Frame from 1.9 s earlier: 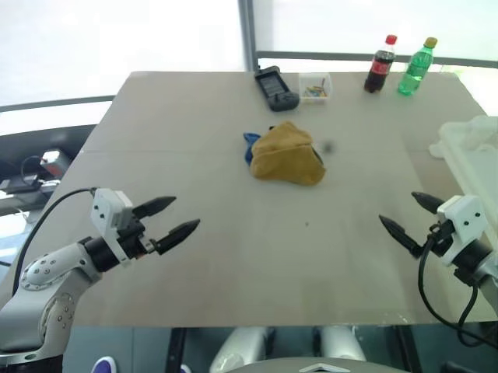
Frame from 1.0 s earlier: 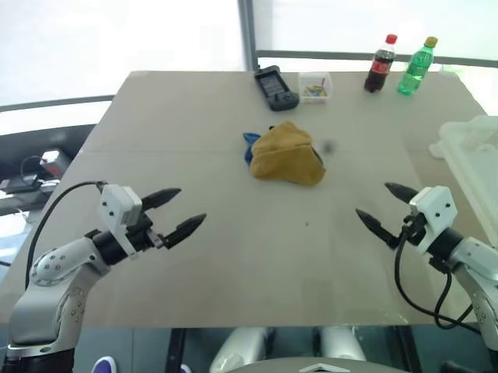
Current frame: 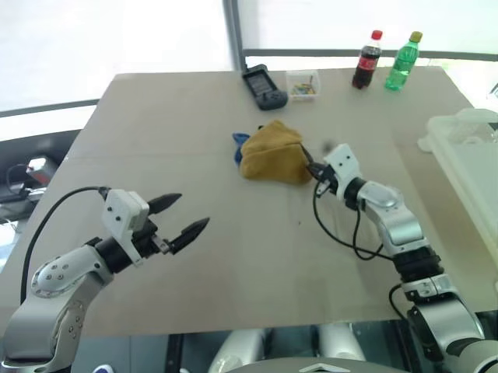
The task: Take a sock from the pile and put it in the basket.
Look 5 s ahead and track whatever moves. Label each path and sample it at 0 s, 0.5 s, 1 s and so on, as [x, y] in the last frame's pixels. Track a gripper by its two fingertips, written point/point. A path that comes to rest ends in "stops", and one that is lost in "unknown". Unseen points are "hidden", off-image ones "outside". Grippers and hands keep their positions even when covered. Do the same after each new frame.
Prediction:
mustard yellow sock: [277, 164] [277, 164] [277, 164] [292, 202] [307, 239] [311, 258] [308, 241] [310, 241] [311, 247] [315, 253] [314, 251]
blue sock: [271, 162] [271, 162] [271, 162] [274, 162] [277, 162] [279, 162] [279, 162] [279, 162] [282, 163] [279, 163] [276, 163]
dark green sock: [289, 147] [289, 147] [289, 147] [292, 148] [295, 148] [296, 148] [296, 148] [296, 148] [299, 149] [296, 149] [292, 149]
left gripper: [182, 194]/[209, 218] [181, 193]/[209, 215] [183, 191]/[211, 214] [188, 191]/[215, 215] [194, 191]/[219, 216] [220, 200]/[238, 225] [256, 212]/[266, 232] [276, 229]/[277, 233] [278, 242]/[279, 246] [275, 242]/[276, 246] [256, 212]/[266, 223]
right gripper: [301, 145]/[307, 166] [300, 144]/[304, 168] [300, 144]/[303, 171] [321, 193]/[321, 211] [343, 242]/[339, 252] [352, 255]/[346, 264] [349, 232]/[341, 245] [352, 225]/[349, 228] [337, 247]/[334, 250] [342, 251]/[338, 254] [336, 206]/[323, 216]

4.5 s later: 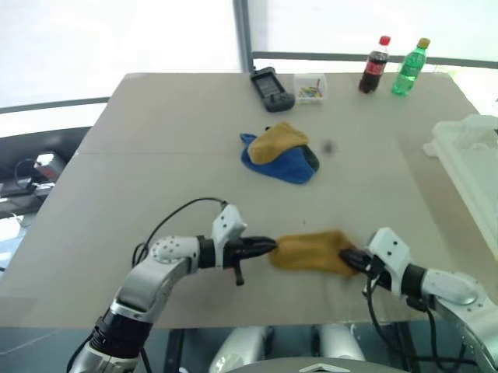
mustard yellow sock: [315, 253] [314, 251] [313, 249] [311, 248] [306, 249] stops
mustard yellow sock: [277, 142] [274, 142] [270, 142] [265, 141] [258, 141] [256, 141] stops
blue sock: [279, 163] [276, 163] [273, 163] [268, 162] [261, 162] stops
blue sock: [267, 150] [264, 150] [261, 151] [256, 151] [249, 152] stops
dark green sock: [296, 149] [292, 149] [289, 148] [284, 148] [277, 147] stops
left gripper: [275, 242]/[276, 246] [256, 212]/[266, 223] [237, 183]/[256, 201] [216, 167]/[242, 188] [201, 175]/[231, 196] [190, 182]/[221, 200] [188, 181]/[220, 200] [188, 181]/[220, 200] [186, 184]/[218, 202] [186, 182]/[218, 200] [183, 186]/[215, 204]
right gripper: [342, 251]/[338, 254] [336, 206]/[323, 216] [331, 161]/[307, 177] [315, 131]/[292, 148] [285, 136]/[270, 150] [262, 143]/[254, 154] [261, 146]/[254, 157] [262, 140]/[253, 152] [265, 124]/[252, 139] [285, 125]/[269, 131] [283, 134]/[269, 135]

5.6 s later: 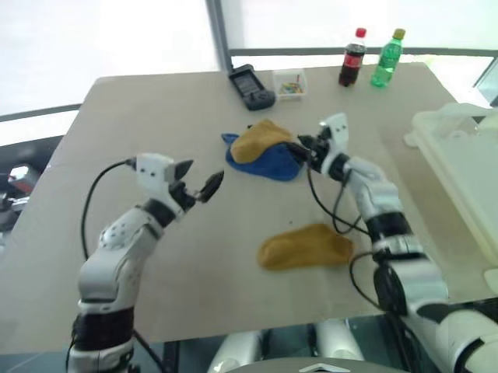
mustard yellow sock: [260, 141] [262, 140] [264, 142] [261, 146] [255, 186] [236, 215] [232, 227] [229, 239] [237, 239] [263, 228] [301, 240]
blue sock: [263, 161] [266, 161] [267, 161] [267, 161] [263, 182] [258, 190] stops
blue sock: [251, 151] [253, 151] [254, 151] [254, 151] [257, 151] stops
left gripper: [193, 160]/[223, 171] [223, 147]/[245, 150] [238, 150]/[248, 152] [242, 156]/[244, 159] [227, 193]/[229, 196] [208, 224]/[209, 226] [202, 235]/[204, 238] [197, 246]/[199, 249] [205, 247]/[207, 250] [229, 235]/[230, 239] [268, 240]/[270, 244]
right gripper: [297, 136]/[284, 145] [329, 140]/[303, 164] [342, 147]/[311, 174] [345, 155]/[316, 185] [343, 158]/[315, 187] [335, 160]/[309, 190] [300, 185]/[284, 211] [265, 210]/[259, 232] [263, 218]/[261, 229] [296, 207]/[293, 215] [331, 227]/[326, 234]

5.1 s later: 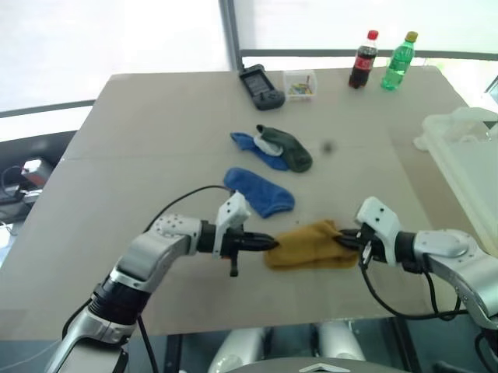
mustard yellow sock: [313, 248] [314, 250] [314, 251] [313, 251] [311, 252] [315, 252] [315, 252] [315, 253] [314, 248] [311, 239] [306, 233]
mustard yellow sock: [308, 242] [310, 245] [313, 250] [312, 251] [310, 252] [314, 251] [314, 251] [314, 252] [314, 247] [310, 237] [305, 231]
blue sock: [261, 191] [263, 191] [265, 190] [264, 183] [259, 162] stops
left gripper: [276, 241]/[278, 245] [279, 240]/[282, 249] [281, 223]/[287, 246] [278, 194]/[289, 207] [278, 182]/[291, 197] [284, 228]/[290, 253] [281, 229]/[287, 254] [272, 232]/[278, 257] [278, 239]/[282, 252] [273, 231]/[278, 240] [265, 221]/[271, 231]
right gripper: [338, 232]/[333, 238] [338, 233]/[332, 244] [344, 231]/[330, 257] [353, 214]/[336, 234] [359, 213]/[338, 231] [356, 230]/[338, 249] [360, 234]/[342, 252] [355, 246]/[338, 266] [352, 249]/[340, 256] [348, 233]/[335, 245] [340, 217]/[329, 234]

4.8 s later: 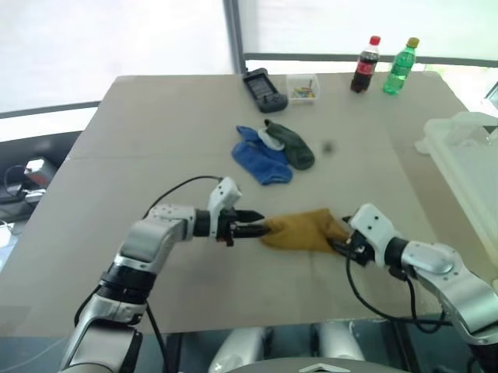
mustard yellow sock: [306, 232] [306, 233] [307, 233] [308, 233] [308, 233] [315, 232] [320, 234] [324, 236] [323, 234] [327, 227] [357, 199]
mustard yellow sock: [305, 231] [306, 231] [306, 232] [307, 232] [307, 232] [314, 231] [320, 233] [324, 234] [323, 233] [327, 225] [357, 198]
left gripper: [265, 217]/[271, 229] [266, 228]/[271, 233] [261, 231]/[264, 234] [274, 235]/[276, 237] [270, 227]/[272, 229] [286, 217]/[289, 220] [314, 213]/[316, 216] [338, 219]/[341, 221] [319, 210]/[327, 215] [287, 197]/[299, 217] [282, 196]/[293, 223]
right gripper: [342, 218]/[327, 240] [337, 216]/[333, 225] [326, 227]/[323, 231] [322, 229]/[319, 233] [322, 230]/[319, 233] [323, 231]/[320, 234] [325, 233]/[322, 237] [338, 231]/[330, 243] [342, 210]/[323, 227] [346, 193]/[322, 210] [370, 178]/[355, 190]

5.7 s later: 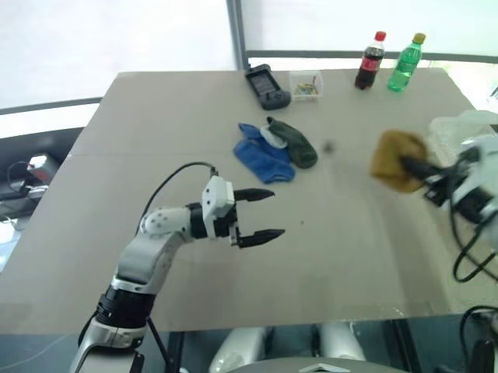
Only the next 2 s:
mustard yellow sock: [400, 161] [495, 145] [491, 159] stops
mustard yellow sock: [400, 160] [495, 145] [491, 159] stops
left gripper: [275, 194]/[285, 231] [281, 188]/[293, 224] [280, 188]/[293, 223] [264, 183]/[280, 215] [193, 186]/[216, 211]
right gripper: [404, 158]/[400, 162] outside outside [468, 130]/[461, 143] [404, 197]/[378, 223]

